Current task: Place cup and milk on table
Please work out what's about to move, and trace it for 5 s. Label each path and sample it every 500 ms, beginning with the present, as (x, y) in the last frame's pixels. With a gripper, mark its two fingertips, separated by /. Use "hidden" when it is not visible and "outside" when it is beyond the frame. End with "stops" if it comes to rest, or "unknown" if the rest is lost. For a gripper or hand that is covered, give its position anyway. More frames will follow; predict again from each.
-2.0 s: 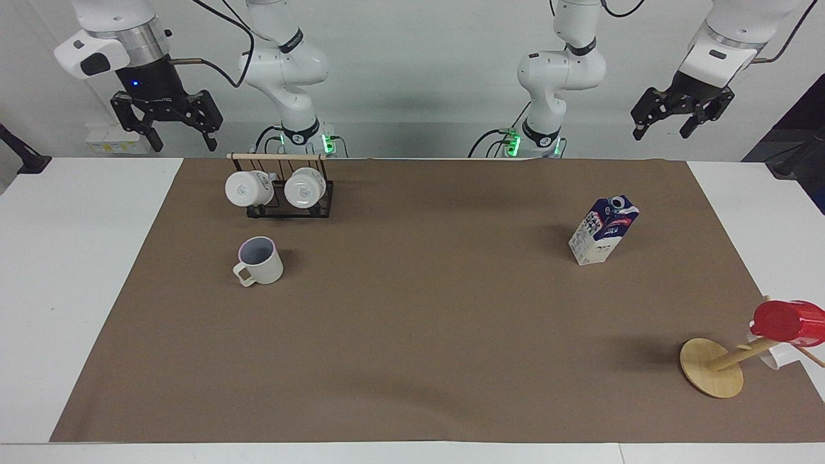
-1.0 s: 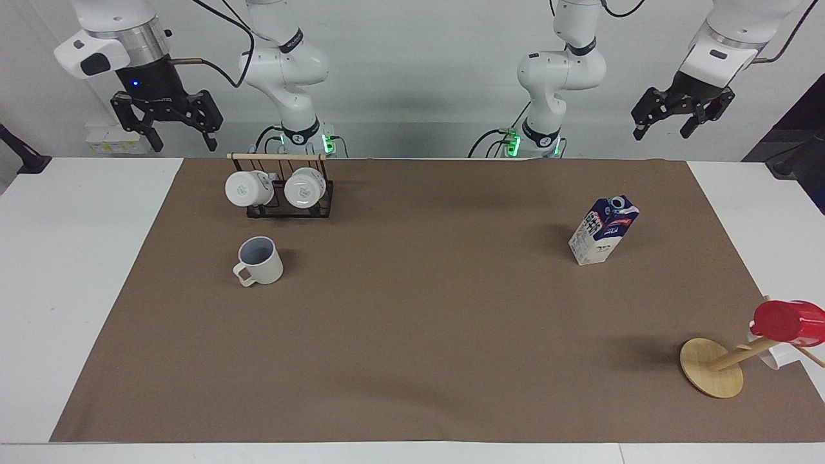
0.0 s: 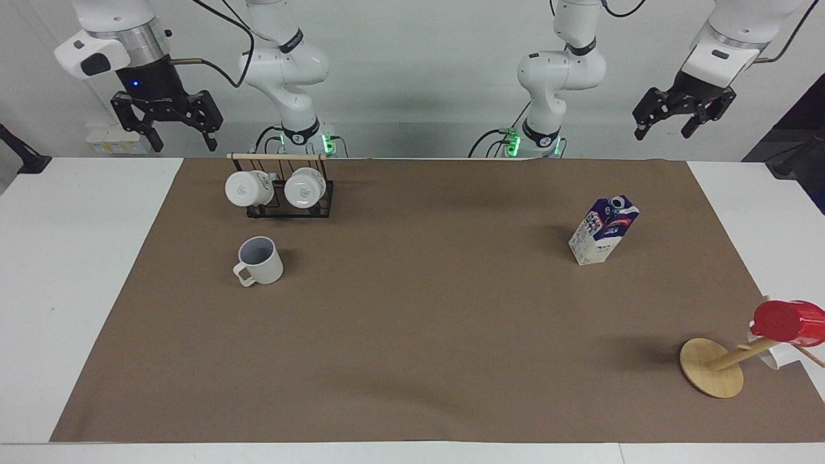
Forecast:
robot's left gripper: (642, 137)/(685, 134) (636, 137)/(681, 135) (637, 137)/(682, 136) (637, 137)/(682, 136) (637, 137)/(682, 137) (637, 137)/(682, 137) (638, 138)/(682, 137) (638, 139)/(683, 138) (637, 140)/(682, 140) (635, 147)/(679, 146) (636, 156)/(679, 155)

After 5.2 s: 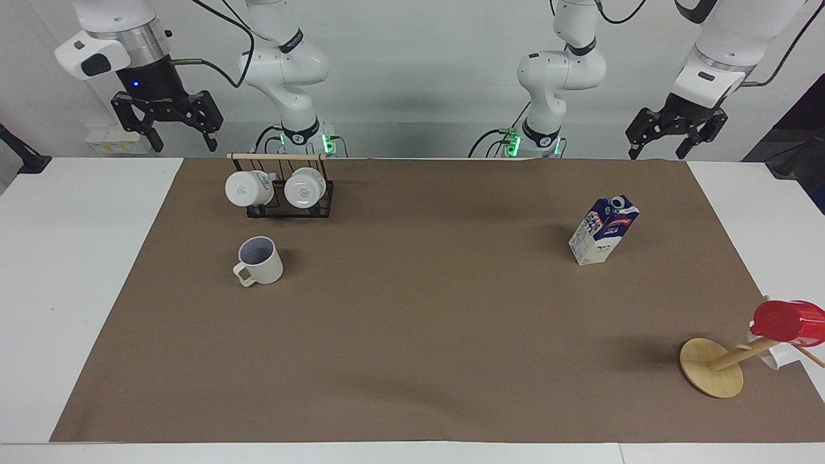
robot's left gripper: (634, 161)/(678, 160) (627, 171)/(669, 170) (623, 178)/(665, 176) (625, 181)/(667, 180) (624, 182)/(666, 181) (620, 186)/(661, 185) (614, 195)/(654, 193) (606, 197)/(644, 196) (601, 201)/(638, 199) (601, 205)/(638, 204) (598, 209)/(634, 208)
robot's right gripper: (160, 149)/(211, 148) (160, 149)/(211, 148) (160, 149)/(211, 148) (161, 149)/(211, 148) (217, 165)/(265, 160) (251, 220)/(293, 217) (256, 240)/(294, 238) (253, 254)/(290, 254) (263, 260)/(288, 261) (276, 263)/(278, 263) (301, 256)/(303, 256)

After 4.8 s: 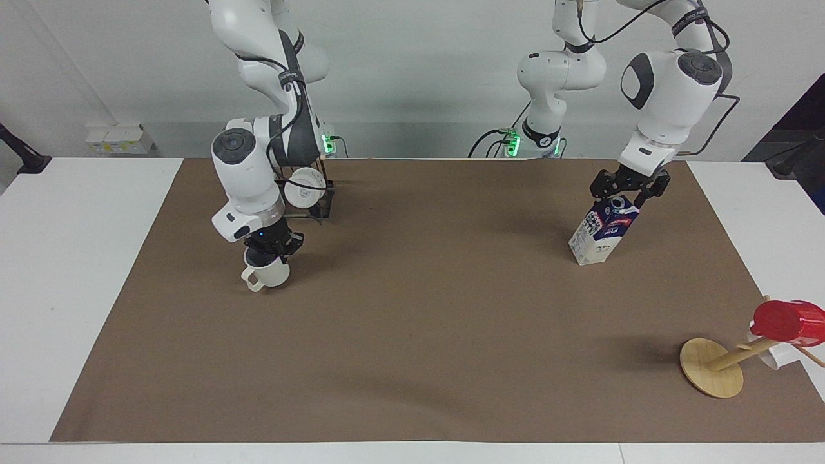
white mug: (266, 267) (294, 260) (341, 254) (420, 251) (424, 252) stops
blue and white milk carton: (603, 231) (603, 231) (603, 231) (604, 230) (608, 223) (609, 221) (612, 222) (598, 220) (540, 214) (496, 217) (486, 222)
robot's left gripper: (599, 209)/(635, 208) (600, 208)/(633, 208) (603, 210)/(627, 210) (604, 210)/(626, 210) (610, 206)/(633, 206) (610, 205)/(631, 205) (616, 204)/(636, 204) (604, 202)/(624, 202) (527, 190)/(543, 189) (497, 192)/(513, 192) (488, 202)/(504, 202)
robot's right gripper: (287, 259)/(289, 259) (342, 251)/(344, 251) (406, 251)/(408, 251) (436, 250)/(437, 251) (440, 252)/(442, 253) (435, 252)/(446, 255) (420, 245)/(455, 253) (361, 225)/(401, 232) (299, 210)/(342, 216) (231, 195)/(276, 200) (193, 174)/(238, 180)

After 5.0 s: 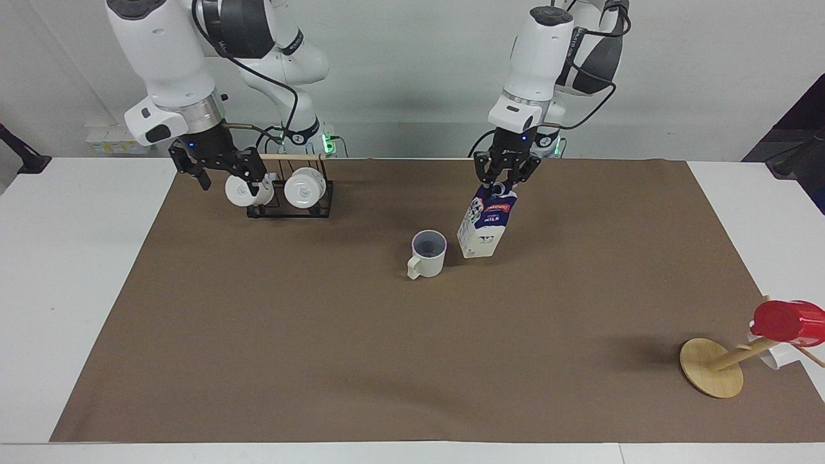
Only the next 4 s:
blue and white milk carton: (486, 222) (482, 234) (479, 240) (475, 237) stops
robot's left gripper: (488, 202)/(504, 202) (482, 217)/(498, 217) (480, 222)/(496, 221) (473, 221)/(494, 220) (467, 218)/(498, 218) (468, 203)/(505, 201) (503, 181)/(542, 178) (599, 167)/(643, 166) (636, 163)/(681, 163)
robot's right gripper: (193, 174)/(239, 181) (177, 138)/(224, 144) (176, 136)/(223, 141) (156, 136)/(203, 141) (161, 134)/(209, 139) (162, 135)/(210, 139) (161, 135)/(210, 139) (158, 135)/(207, 139) (155, 134)/(203, 139)

